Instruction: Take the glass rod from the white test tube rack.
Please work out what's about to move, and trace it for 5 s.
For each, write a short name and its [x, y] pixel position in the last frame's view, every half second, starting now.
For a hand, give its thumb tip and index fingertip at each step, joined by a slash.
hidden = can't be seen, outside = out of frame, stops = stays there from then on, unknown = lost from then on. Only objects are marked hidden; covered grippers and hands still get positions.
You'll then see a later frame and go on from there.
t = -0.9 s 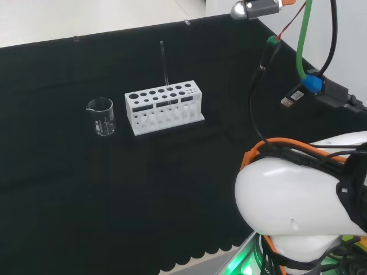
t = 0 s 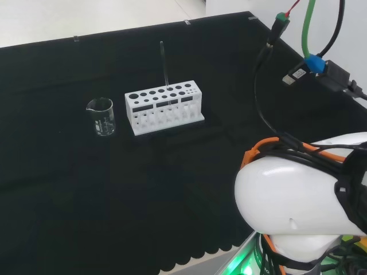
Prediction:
black and white robot hand: outside outside outside outside outside [172, 22]/[177, 16] [166, 34]/[171, 28] [167, 21]/[172, 16] [164, 18]/[169, 13] [159, 27]/[163, 22] [159, 30]/[163, 25]

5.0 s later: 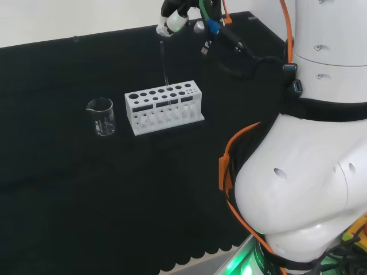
clear glass rod: [166, 78] [166, 78] [166, 78] [166, 78] [167, 78] [167, 78] [168, 76] [168, 66] [169, 55] [167, 45] [160, 38]
black and white robot hand: [159, 30]/[163, 25] [160, 36]/[163, 31] [158, 42]/[161, 37] [155, 49]/[158, 43] [158, 54]/[159, 48] [160, 53]/[160, 49] [162, 51]/[162, 47] [164, 41]/[164, 37] [166, 30]/[166, 25] [165, 20]/[165, 16] [160, 14]/[158, 9]

